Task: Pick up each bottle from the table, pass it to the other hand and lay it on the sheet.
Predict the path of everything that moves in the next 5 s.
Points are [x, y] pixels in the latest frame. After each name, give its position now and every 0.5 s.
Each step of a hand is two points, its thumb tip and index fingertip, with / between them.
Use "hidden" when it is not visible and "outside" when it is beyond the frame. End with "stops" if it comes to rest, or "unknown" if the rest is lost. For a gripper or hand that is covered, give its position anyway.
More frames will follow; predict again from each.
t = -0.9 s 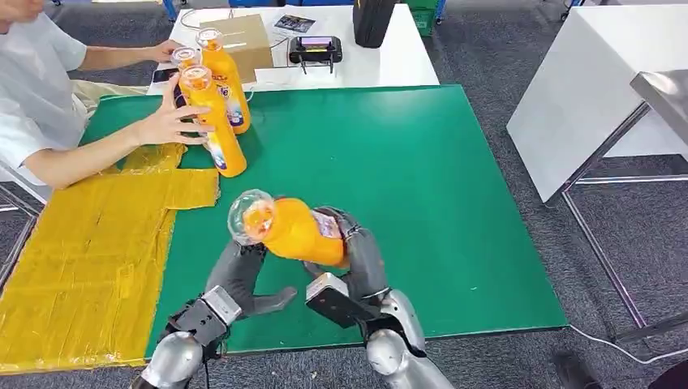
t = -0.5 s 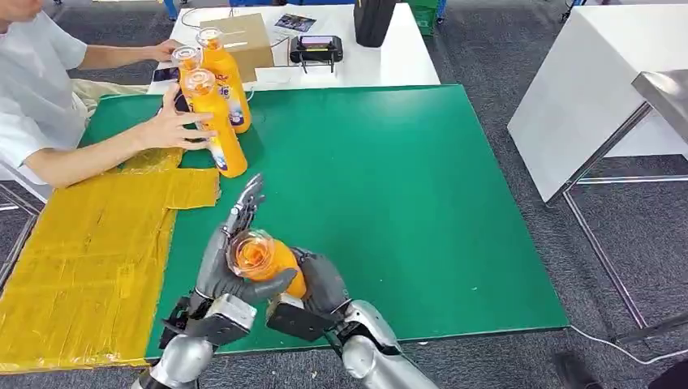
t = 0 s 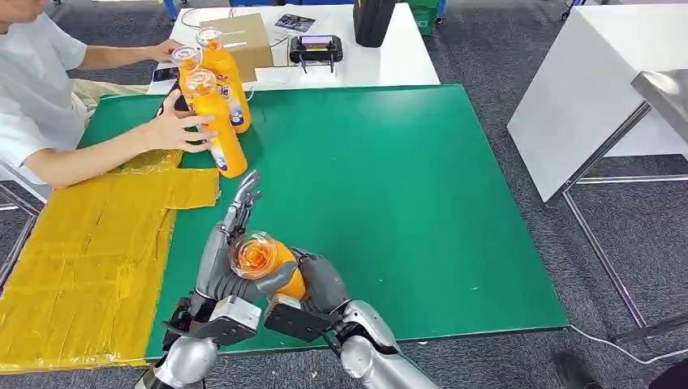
orange detergent bottle: [272, 267] [282, 264] [288, 262] [284, 263] [281, 265] [279, 267] [278, 268] [277, 269] [231, 241] [155, 203] [147, 209]
left robot hand: [296, 264]/[258, 178] [302, 257]/[278, 206] [307, 255]/[295, 226] [308, 269]/[294, 209] [308, 275]/[287, 199] [304, 274]/[294, 232] [303, 274]/[286, 249] [301, 275]/[284, 250] [272, 240]/[247, 215] [213, 207]/[190, 168] [210, 217]/[202, 180]
right robot hand: [269, 294]/[283, 250] [275, 290]/[292, 249] [280, 286]/[300, 247] [281, 286]/[300, 246] [280, 287]/[297, 246] [279, 288]/[295, 247] [279, 288]/[295, 248] [278, 288]/[294, 248] [277, 287]/[290, 225] [290, 271]/[327, 200] [300, 260]/[356, 184]
human hand on the left: [178, 90]/[214, 118] [159, 80]/[173, 88] [149, 72]/[147, 63] [168, 76]/[173, 62] [173, 89]/[180, 84] [164, 124]/[175, 128] [165, 142]/[177, 144] stops

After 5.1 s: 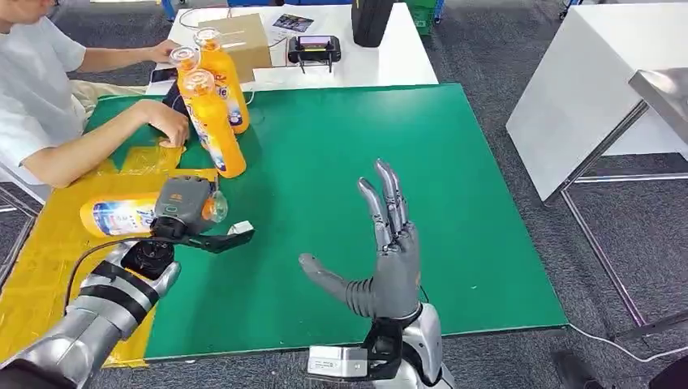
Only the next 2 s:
orange detergent bottle: [149, 213] [122, 237] [116, 239] [121, 232] [120, 233]
left robot hand: [213, 221]/[209, 186] [193, 235]/[188, 204] [198, 240]/[189, 196] [212, 257]/[195, 196] [214, 284]/[189, 220]
right robot hand: [301, 258]/[361, 182] [298, 260]/[355, 183] [297, 263]/[353, 185] [326, 280]/[380, 205] [368, 304]/[420, 233]
human hand on the left: [165, 143]/[177, 146] [165, 143]/[179, 146] [166, 143]/[179, 146] [155, 140]/[168, 143] [139, 136]/[152, 138]

